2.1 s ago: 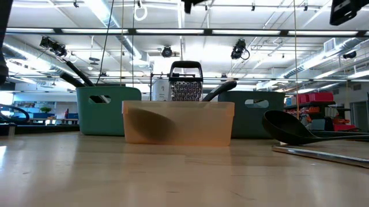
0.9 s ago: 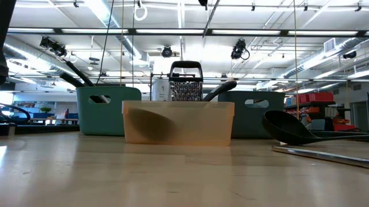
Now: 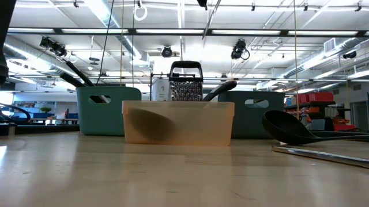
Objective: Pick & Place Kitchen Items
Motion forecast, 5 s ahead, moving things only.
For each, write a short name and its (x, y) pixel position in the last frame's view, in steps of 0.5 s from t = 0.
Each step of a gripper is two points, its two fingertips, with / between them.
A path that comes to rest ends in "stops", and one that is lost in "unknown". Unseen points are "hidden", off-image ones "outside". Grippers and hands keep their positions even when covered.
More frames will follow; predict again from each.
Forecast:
dark teal basket: (251, 115) (251, 115) (251, 115) (251, 115) (251, 115) (254, 115) (257, 115) (260, 115) (264, 115) (267, 115) (269, 115)
robot's left gripper: outside outside outside outside (150, 44)/(150, 43) (154, 59)/(154, 57) (154, 59)/(154, 57) stops
robot's right gripper: outside outside outside outside (247, 3)/(249, 4) (232, 38)/(233, 38) (224, 88)/(226, 88) (225, 105)/(226, 105) (226, 113)/(228, 113) (227, 102)/(228, 102) (236, 96)/(238, 97)

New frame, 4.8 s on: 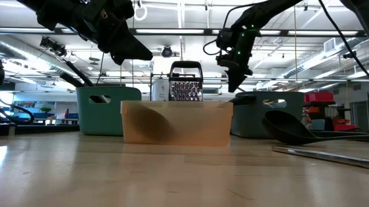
dark teal basket: (267, 115) (272, 115) (277, 115) (281, 115) (284, 115) (286, 115) (288, 115) stops
robot's right gripper: (229, 92)/(231, 92) (239, 101)/(241, 101) (253, 108)/(254, 108) (253, 118)/(254, 118) (251, 123)/(253, 122) (251, 123)/(252, 123) (252, 124)/(253, 123) (255, 124)/(256, 123) (259, 125)/(259, 123) (258, 118)/(259, 117) (256, 27)/(256, 27)

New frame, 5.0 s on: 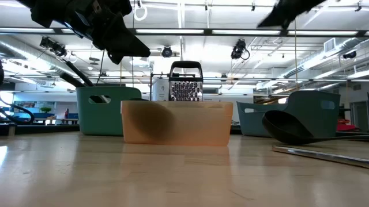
robot's left gripper: (150, 53)/(150, 51) (151, 53)/(150, 51) (150, 52)/(150, 50) (151, 52)/(150, 50) (150, 51)/(150, 49) (150, 51)/(150, 49) (150, 53)/(149, 51) (150, 53)/(149, 51) (151, 49)/(151, 47) (202, 1)/(202, 0) (278, 8)/(279, 5)
robot's right gripper: (256, 27)/(256, 27) outside outside outside (291, 25)/(291, 25) (292, 37)/(292, 37) (310, 36)/(310, 36) (340, 32)/(339, 32) (335, 32)/(334, 32) (321, 22)/(320, 22) (308, 36)/(308, 36)

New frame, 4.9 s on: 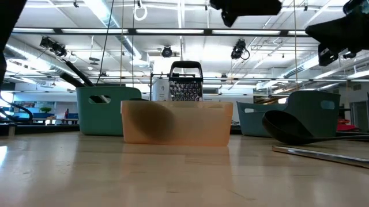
black ladle with steel neck: (311, 132) (311, 132) (311, 132) (311, 132) (311, 132) (311, 132) (311, 132) (309, 131) (296, 122) (247, 86) (198, 50)
translucent orange tub: (176, 123) (176, 123) (176, 123) (176, 123) (177, 123) (181, 123) (182, 123) (175, 123) (166, 124) stops
black serving spoon: (173, 118) (173, 118) (173, 118) (173, 118) (174, 118) (179, 118) (179, 118) (171, 119) (164, 119) stops
robot's left gripper: (278, 4)/(279, 1) (299, 27)/(300, 26) (300, 87)/(302, 91) (301, 95)/(299, 101) (277, 114)/(272, 122) (279, 115)/(270, 126) (278, 126)/(268, 138) (274, 132)/(268, 139) (272, 131)/(271, 133) (262, 85)/(262, 86) (170, 32)/(170, 32)
robot's right gripper: (306, 30)/(306, 31) (299, 40)/(299, 41) (299, 40)/(299, 40) (299, 38)/(299, 39) (299, 38)/(299, 39) (299, 38)/(299, 39) (299, 38)/(299, 39) (299, 37)/(299, 38) stops

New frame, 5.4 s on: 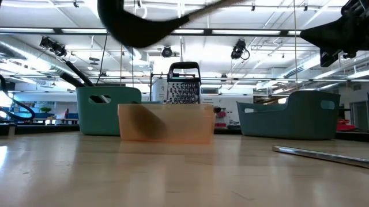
black ladle with steel neck: (159, 21) (138, 5) (103, 32) (78, 61) (90, 105) (89, 122) (86, 129) (84, 134) (84, 136) (84, 136) (72, 114)
robot's left gripper: (120, 19)/(119, 19) outside (57, 19)/(56, 18) outside outside outside outside (34, 50)/(17, 40) (78, 105)/(53, 96) (66, 144)/(36, 147) (62, 146)/(53, 147)

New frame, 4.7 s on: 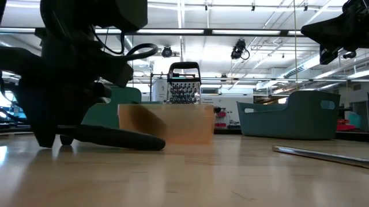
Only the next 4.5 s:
black ladle with steel neck: (84, 136) (64, 99) (45, 61) (33, 56) (97, 39) (135, 23) (167, 48) (188, 71) (189, 86) (188, 92)
robot's left gripper: (65, 146)/(44, 150) (52, 139)/(43, 140) (95, 11)/(86, 4) (87, 9)/(82, 3) outside outside (189, 12)/(191, 9) (202, 53)/(206, 52) (203, 75)/(205, 75) (201, 84)/(203, 84)

